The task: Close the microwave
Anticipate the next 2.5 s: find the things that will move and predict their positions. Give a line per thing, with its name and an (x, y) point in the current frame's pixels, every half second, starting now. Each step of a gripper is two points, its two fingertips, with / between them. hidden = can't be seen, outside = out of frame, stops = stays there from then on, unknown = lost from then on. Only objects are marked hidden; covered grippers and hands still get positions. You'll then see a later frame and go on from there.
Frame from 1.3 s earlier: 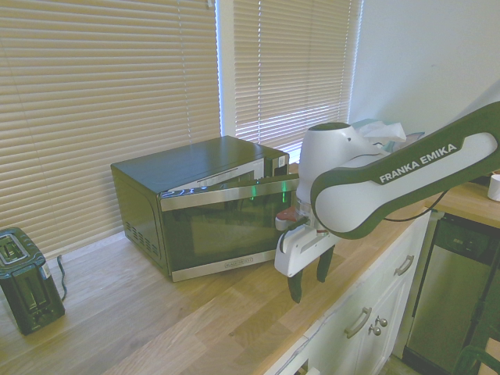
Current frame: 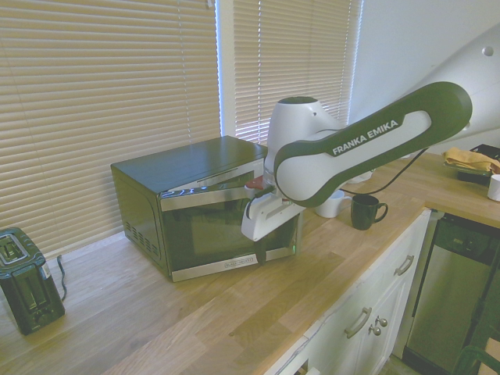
microwave door: (234, 227) (230, 225) (226, 222) (224, 220) stops
robot gripper: (262, 265)/(288, 247) (249, 244)/(277, 228) (235, 224)/(266, 210) (230, 213)/(261, 199) (225, 212)/(256, 197) (224, 231)/(254, 215)

